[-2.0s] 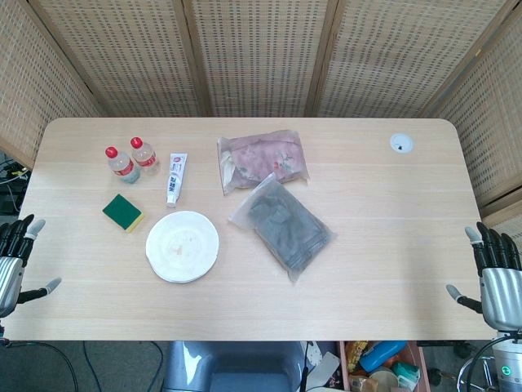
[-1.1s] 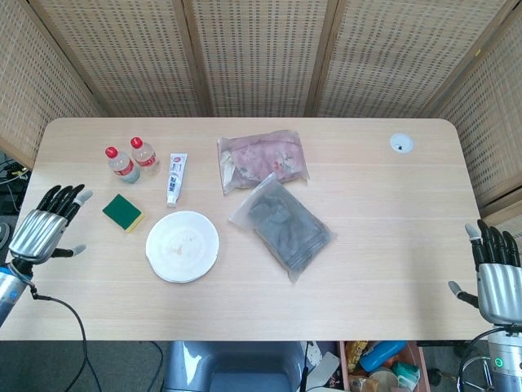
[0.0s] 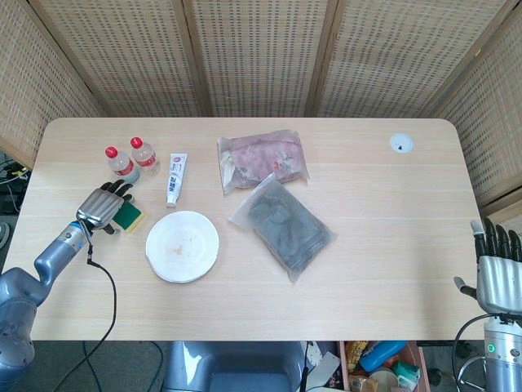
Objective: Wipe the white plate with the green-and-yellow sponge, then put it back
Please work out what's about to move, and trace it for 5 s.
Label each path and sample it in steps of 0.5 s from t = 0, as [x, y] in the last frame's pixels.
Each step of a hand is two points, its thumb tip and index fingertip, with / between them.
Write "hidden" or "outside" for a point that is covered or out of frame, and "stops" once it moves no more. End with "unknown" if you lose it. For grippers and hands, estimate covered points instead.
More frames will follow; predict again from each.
green-and-yellow sponge: [123, 213] [123, 213] [125, 215] [146, 211] [171, 241] [178, 250] [179, 250] [181, 244] stops
left robot hand: [119, 231]/[132, 197] [120, 231]/[134, 201] [122, 229]/[135, 203] [148, 224]/[153, 198] [168, 253]/[175, 226] [175, 261]/[180, 236] [177, 261]/[181, 237] [179, 255]/[183, 231] [186, 254]/[189, 230] stops

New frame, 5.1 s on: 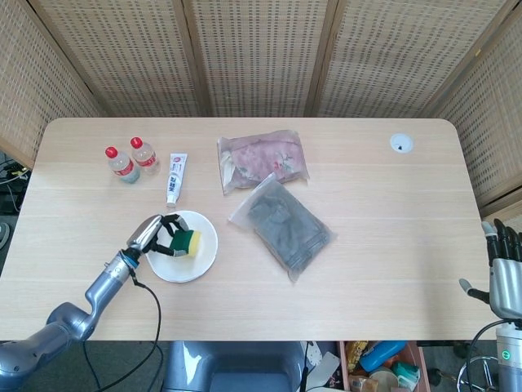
green-and-yellow sponge: [184, 243] [176, 238] [178, 246] [179, 248] [166, 227] [172, 235] [179, 239] [183, 241] [181, 243] [159, 223] [133, 214]
left robot hand: [184, 253]/[188, 229] [177, 249]/[184, 225] [172, 259]/[188, 237] [173, 261]/[189, 240] [159, 240]/[177, 219] [166, 248]/[188, 236] [172, 251]/[195, 240] [177, 254]/[200, 240] [175, 255]/[196, 242] [154, 236]/[171, 216] [130, 233]/[143, 194]

